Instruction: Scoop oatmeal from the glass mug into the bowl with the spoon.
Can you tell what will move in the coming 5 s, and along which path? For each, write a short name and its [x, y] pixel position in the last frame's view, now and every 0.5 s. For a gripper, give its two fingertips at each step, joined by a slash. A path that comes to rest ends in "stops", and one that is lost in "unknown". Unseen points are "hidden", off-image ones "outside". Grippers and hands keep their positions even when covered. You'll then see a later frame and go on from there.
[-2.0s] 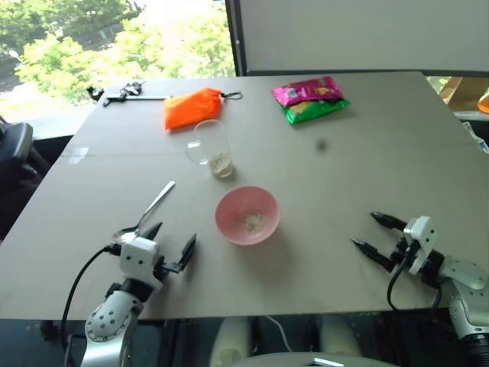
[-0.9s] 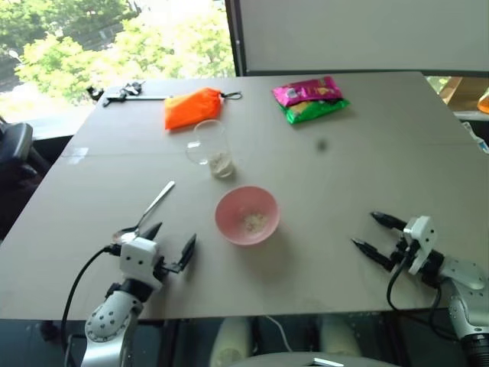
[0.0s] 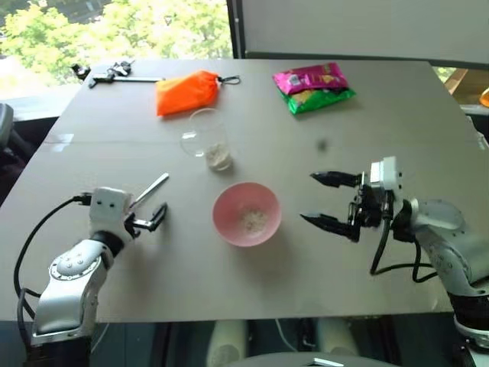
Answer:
metal spoon: [134, 206] [131, 206] [127, 213] [122, 219] [175, 197] [204, 177] [201, 166] [202, 161] [203, 157] [220, 141] [225, 137]
glass mug: [209, 140] [207, 140] [204, 142] [202, 143] stops
spoonful of oatmeal: [217, 155] [215, 155] [211, 157] stops
left gripper: [131, 197]/[166, 203] [127, 191]/[159, 202] [126, 196]/[145, 203] [124, 203]/[128, 203] [191, 184]/[196, 186] [230, 164]/[235, 166] [227, 151]/[232, 154] [224, 147]/[228, 149] [219, 144]/[225, 146] [232, 154]/[238, 153] [178, 123]/[183, 123]
right gripper: [300, 214]/[310, 175] [290, 223]/[294, 176] [282, 216]/[289, 171] [274, 203]/[285, 164] [253, 176]/[255, 158] [241, 149]/[237, 142] [241, 137]/[237, 129] [242, 137]/[238, 130] [239, 135]/[237, 130] [252, 120]/[251, 115] [251, 107]/[250, 102]

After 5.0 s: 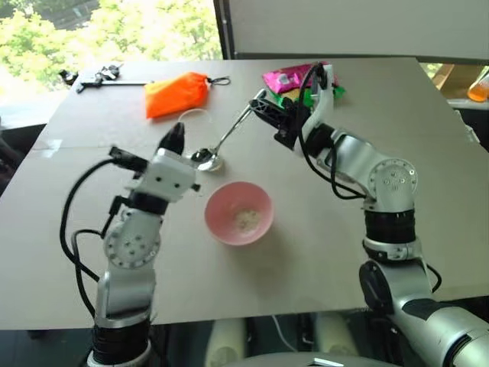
metal spoon: [225, 137] [238, 124] [248, 113] [251, 111] [253, 109] [256, 103] [226, 111] [218, 139] [231, 131] [239, 120] [244, 115]
glass mug: [199, 141] [199, 141] [198, 141] [198, 141] [197, 141] [199, 143] [206, 146] [213, 149] [218, 149] [224, 150] [228, 150]
spoonful of oatmeal: [208, 157] [207, 157] [206, 157] [206, 157] [206, 157] [205, 158] [211, 159] [217, 163] [219, 154] [218, 141] [221, 135]
left gripper: [178, 123]/[183, 123] [153, 141]/[158, 141] [138, 156]/[142, 157] [153, 147]/[160, 148] [168, 137]/[178, 139] [174, 128]/[180, 131] [181, 130]/[186, 133] [189, 132]/[194, 135] [193, 132]/[199, 135] [199, 135]/[204, 138] [203, 136]/[208, 139]
right gripper: [251, 107]/[250, 102] [264, 92]/[263, 87] [274, 80]/[273, 75] [277, 79]/[276, 73] [280, 77]/[278, 71] [283, 73]/[281, 67] [235, 84]/[233, 79] [218, 124]/[217, 119] [241, 109]/[240, 104] [263, 94]/[262, 89] [273, 89]/[271, 83]

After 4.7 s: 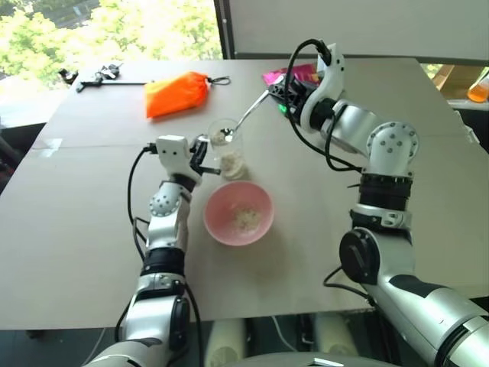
metal spoon: [242, 118] [246, 114] [247, 113] [247, 118] [246, 124] [261, 166] [259, 170] [251, 152] [251, 113] [241, 124] [223, 149]
glass mug: [227, 150] [229, 149] [230, 149] [230, 149] [230, 149] [230, 149] [230, 149] [230, 149] [230, 149] [228, 150] [217, 153]
spoonful of oatmeal: [219, 138] [223, 133] [224, 131] [222, 137] [219, 142] [244, 189] [251, 202] [247, 214] stops
left gripper: [202, 136]/[207, 138] [204, 136]/[209, 139] [206, 136]/[211, 139] [206, 136]/[211, 139] [206, 136]/[211, 139] [205, 136]/[211, 139] [206, 136]/[212, 138] [207, 136]/[212, 138] [207, 136]/[213, 138] [205, 137]/[210, 139] [188, 140]/[198, 144]
right gripper: [270, 93]/[269, 87] [274, 86]/[273, 80] [278, 82]/[277, 78] [282, 89]/[280, 84] [286, 95]/[284, 89] [282, 138]/[281, 134] [263, 146]/[262, 141] [260, 126]/[260, 120] [271, 82]/[270, 76] [268, 78]/[266, 71] [278, 86]/[275, 76]

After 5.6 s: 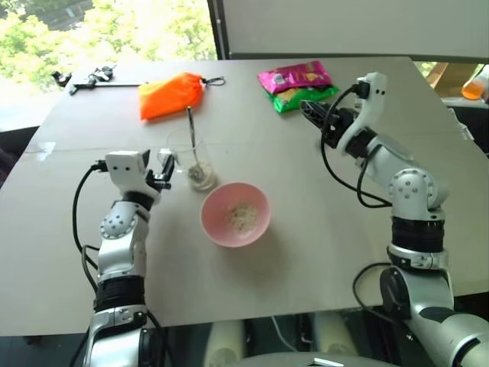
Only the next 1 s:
left gripper: [150, 149]/[173, 154] [160, 190]/[187, 201] [168, 219]/[199, 236]
right gripper: [302, 111]/[300, 102] [325, 178]/[334, 166] [347, 238]/[368, 216]

